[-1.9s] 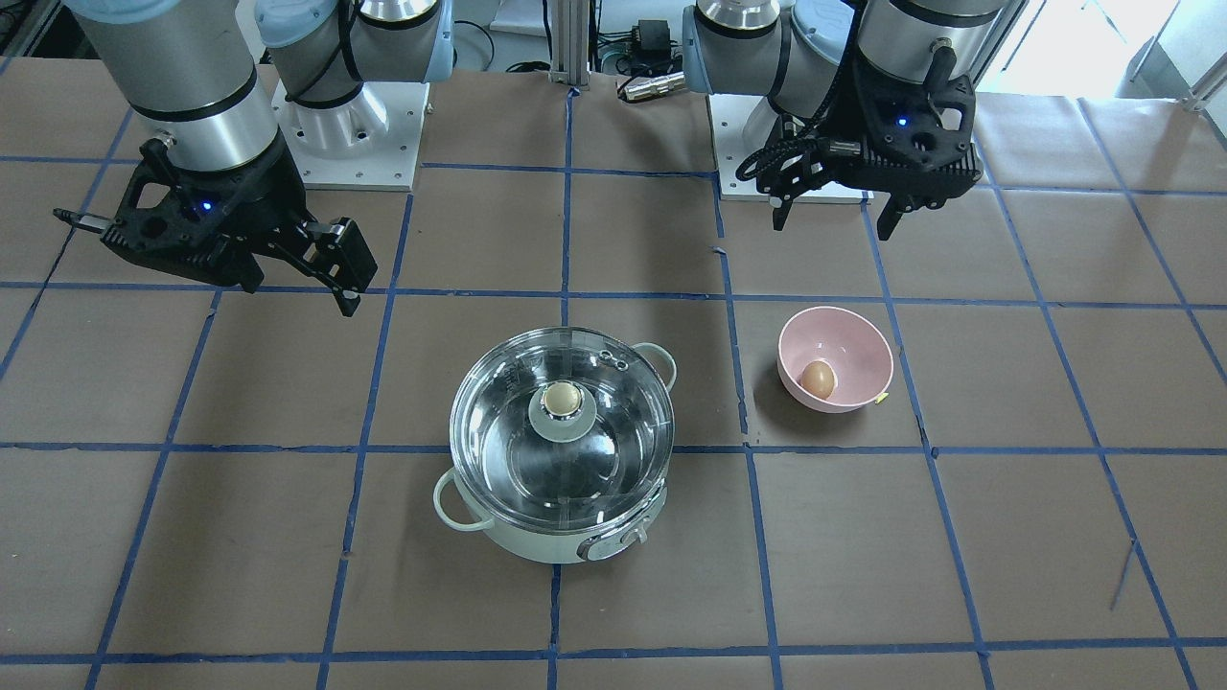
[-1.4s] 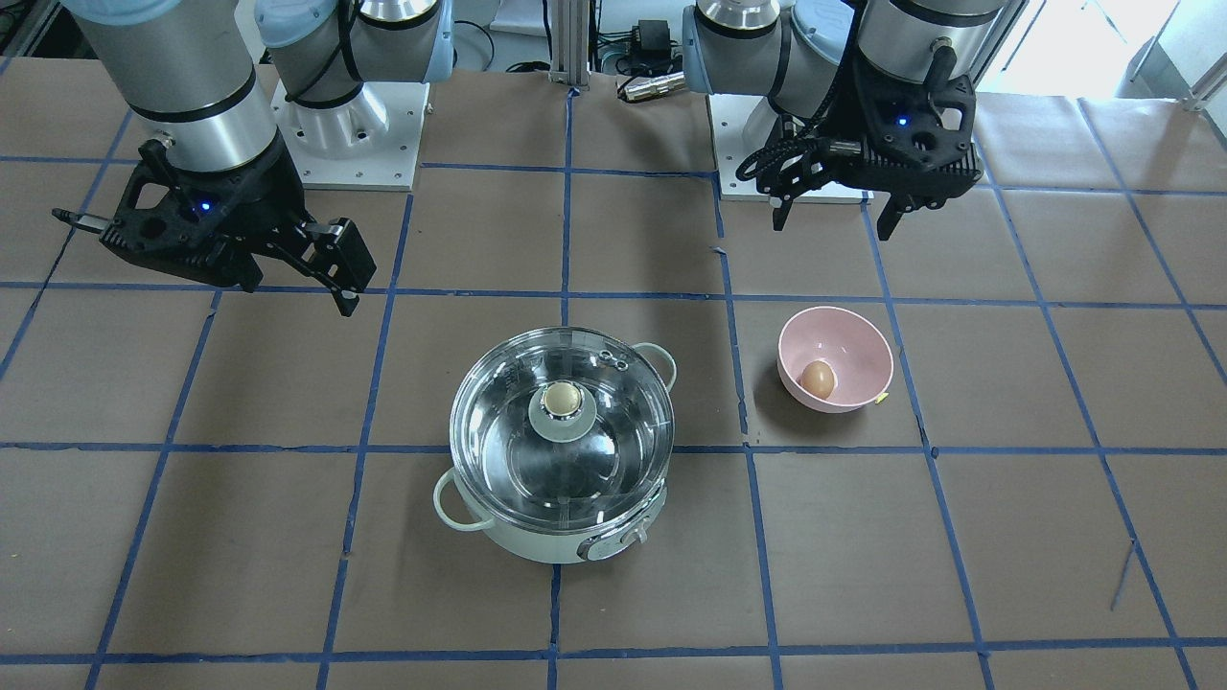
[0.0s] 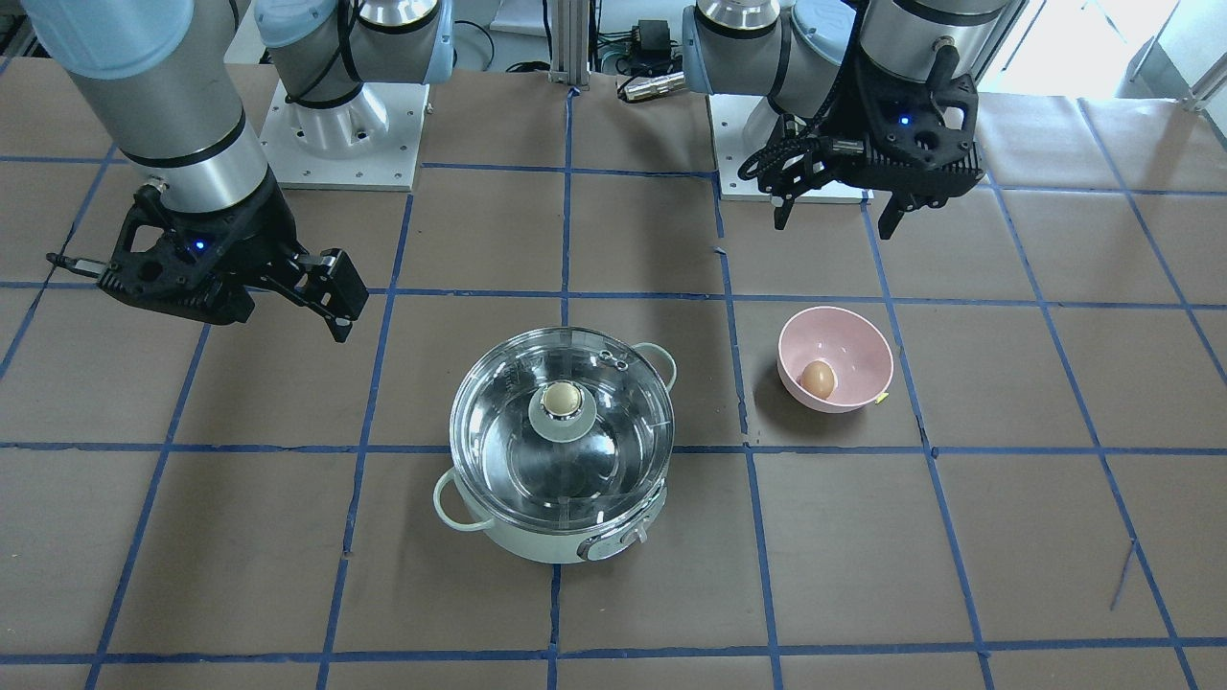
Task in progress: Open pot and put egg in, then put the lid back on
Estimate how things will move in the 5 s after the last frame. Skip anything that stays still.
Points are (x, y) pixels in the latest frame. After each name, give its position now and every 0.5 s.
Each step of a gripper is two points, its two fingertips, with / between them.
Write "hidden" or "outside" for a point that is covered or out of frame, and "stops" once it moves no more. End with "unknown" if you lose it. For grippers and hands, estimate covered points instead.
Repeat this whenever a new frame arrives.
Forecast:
robot's right gripper: (340, 332)/(249, 313) (340, 332)/(249, 313) (343, 339)/(252, 320) (344, 344)/(255, 325) (350, 366)/(262, 347) (359, 375)/(272, 357) (428, 368)/(340, 352) (509, 372)/(425, 355) (576, 383)/(493, 366) (601, 403)/(520, 386) (546, 385)/(461, 366)

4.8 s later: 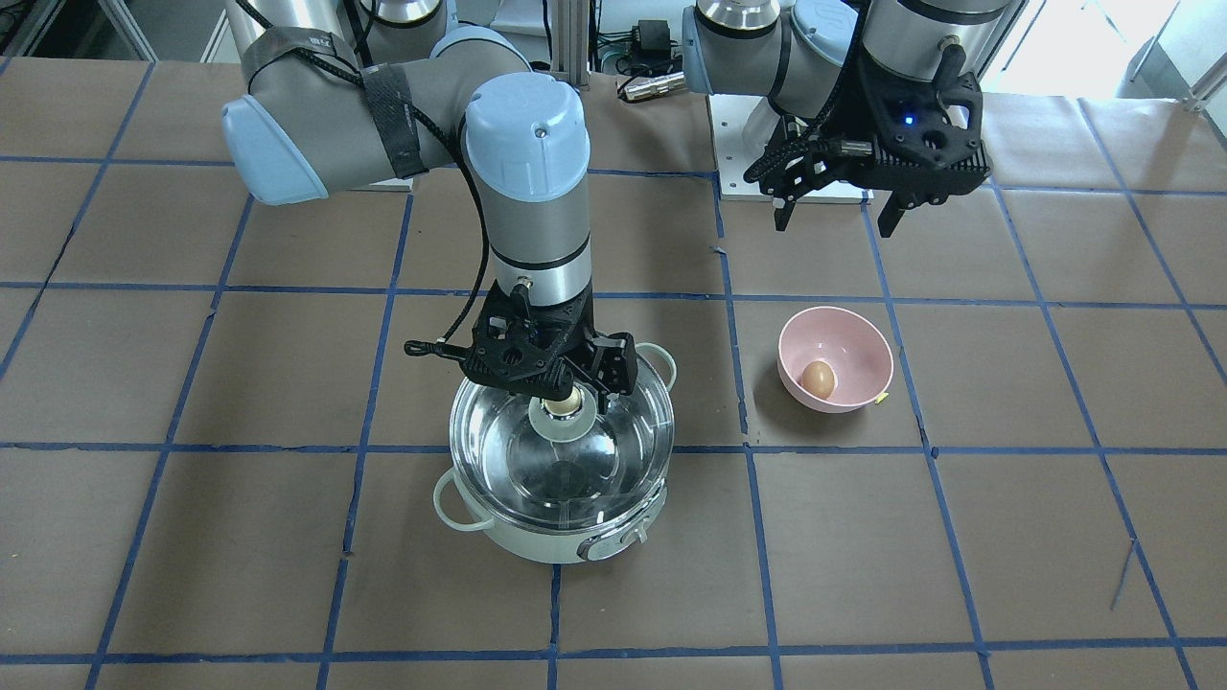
robot's left gripper: (879, 231)/(784, 224) (880, 230)/(785, 224) (880, 230)/(785, 224) (881, 230)/(786, 224) (897, 256)/(813, 259) (882, 317)/(813, 322) (867, 332)/(805, 333) (855, 341)/(795, 341) (854, 343)/(794, 344) (855, 347)/(796, 348) (857, 353)/(799, 353)
robot's right gripper: (581, 400)/(499, 382) (470, 367)/(380, 346) (391, 352)/(297, 331) (356, 352)/(262, 331) (358, 349)/(264, 329) (415, 360)/(325, 340) (556, 394)/(473, 376) (608, 396)/(528, 383) (604, 401)/(522, 393) (599, 407)/(519, 401) (596, 407)/(519, 402)

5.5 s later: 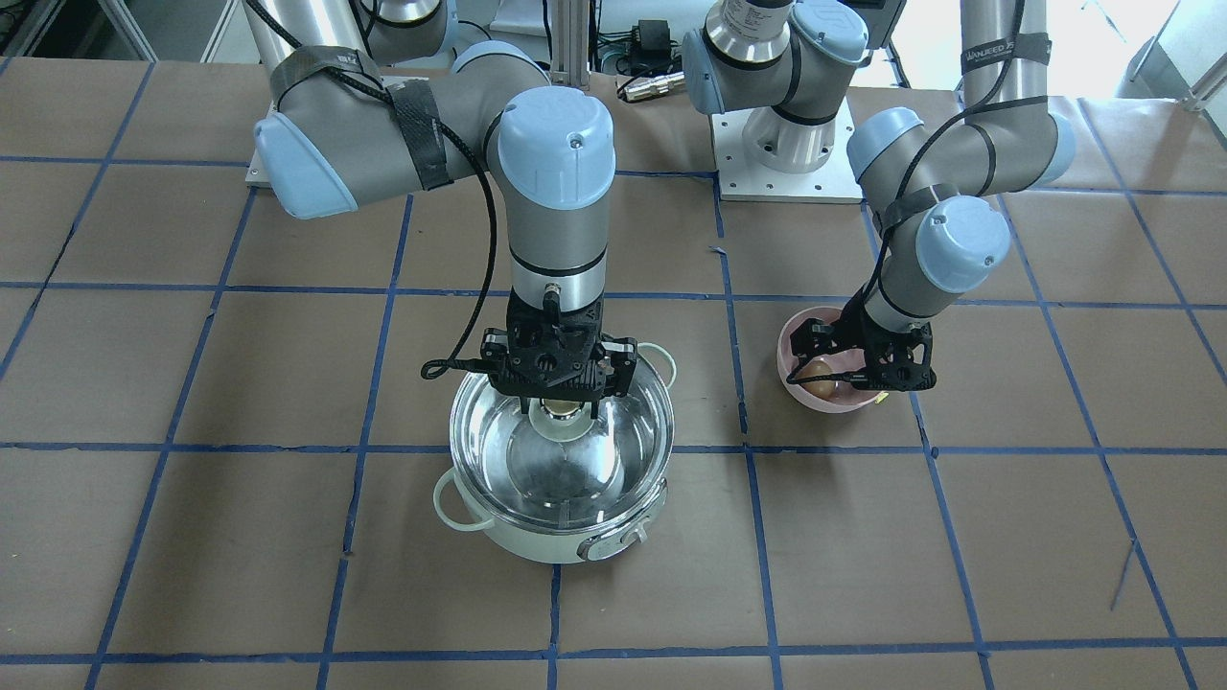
glass pot lid: (562, 426) (468, 410) (374, 395) (281, 380) (255, 361) (239, 349) stops
brown egg: (819, 380) (819, 380) (819, 380) (819, 380) (819, 380) (819, 380) (819, 380) (823, 381) (826, 382) (830, 379) (836, 361)
robot's left gripper: (859, 360)/(800, 360) (859, 366)/(798, 364) (859, 370)/(799, 367) (857, 371)/(798, 367) (854, 372)/(796, 368) (850, 377)/(793, 372) (853, 384)/(797, 379) (844, 388)/(800, 384) (837, 389)/(806, 386) (839, 389)/(808, 386) (847, 386)/(814, 383)
robot's right gripper: (593, 409)/(525, 404) (578, 412)/(533, 408) (495, 398)/(445, 392) (270, 354)/(214, 345) (241, 341)/(185, 333) (248, 329)/(193, 321) (250, 330)/(196, 321) stops

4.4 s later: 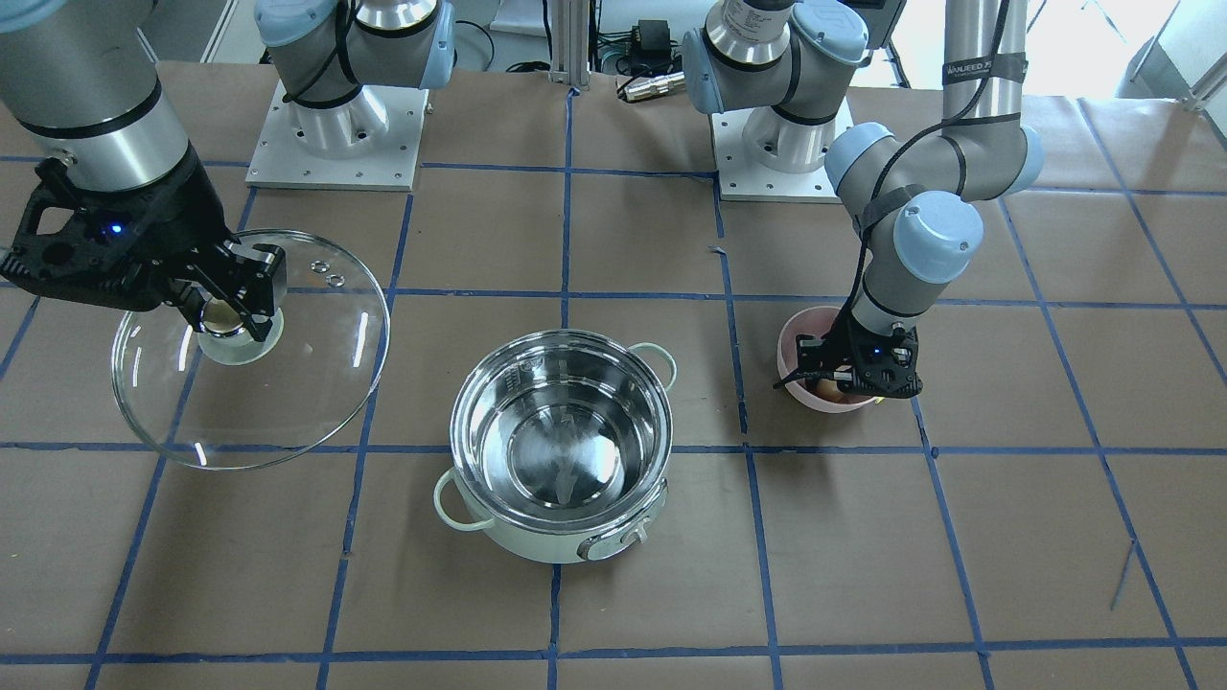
glass pot lid: (249, 349) (245, 351) (241, 352) (234, 351) (229, 349) (233, 349) (245, 348) (270, 349) (367, 365) (458, 380) (527, 390)
brown egg: (828, 383) (834, 365) (829, 351) (702, 375) (592, 405) (567, 459) (562, 449) (553, 441) (522, 441) (498, 441) (498, 441)
robot's left gripper: (838, 389)/(807, 386) (845, 390)/(813, 387) (847, 350)/(812, 348) (730, 339)/(688, 334) (605, 411)/(565, 404) (586, 445)/(550, 435) (587, 447)/(548, 436) (618, 409)/(543, 386) (697, 289)/(610, 269) (815, 207)/(724, 197) (841, 210)/(750, 195)
robot's right gripper: (260, 330)/(206, 322) (259, 331)/(205, 322) (250, 332)/(195, 324) (238, 332)/(184, 323) (239, 331)/(185, 322) (245, 330)/(192, 320) (257, 331)/(205, 322) (269, 330)/(218, 321) (351, 336)/(302, 325) (471, 371)/(426, 358) (564, 388)/(521, 375)

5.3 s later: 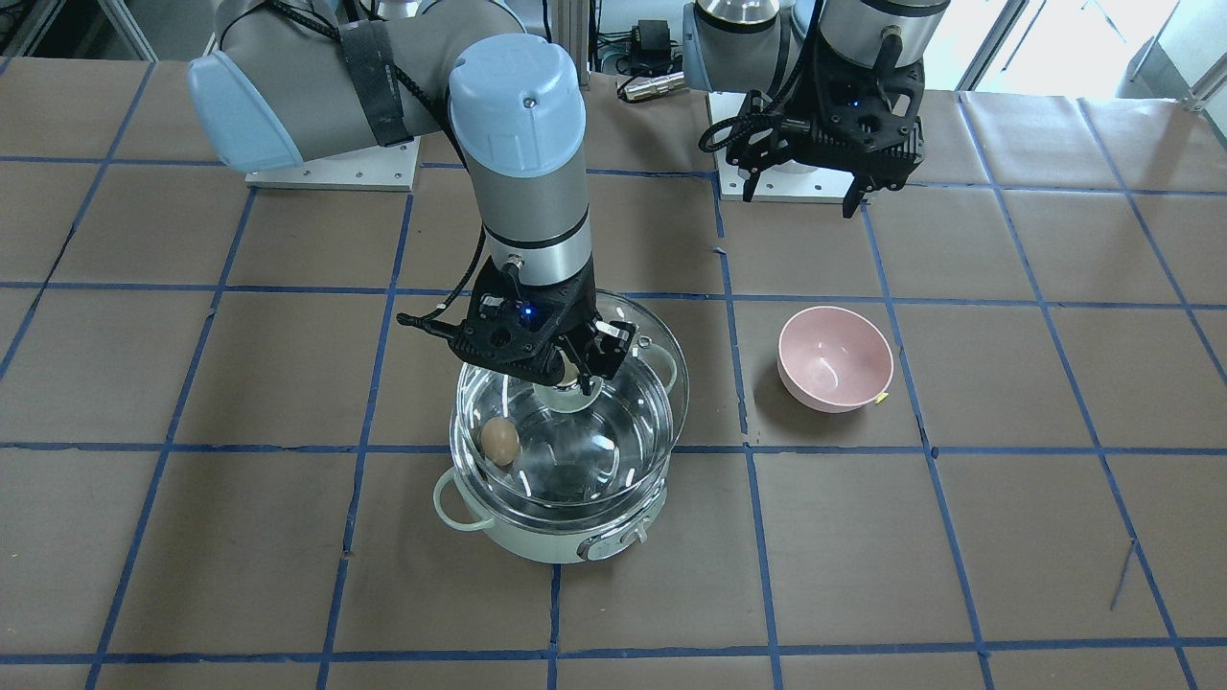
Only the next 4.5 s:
robot's right gripper: (586, 384)/(542, 372) (591, 386)/(548, 375) (588, 389)/(544, 379) (587, 388)/(544, 378) (587, 387)/(544, 378) (594, 393)/(540, 381) (599, 395)/(535, 381) (560, 399)/(487, 385) (385, 376)/(292, 355) (295, 335)/(203, 311)

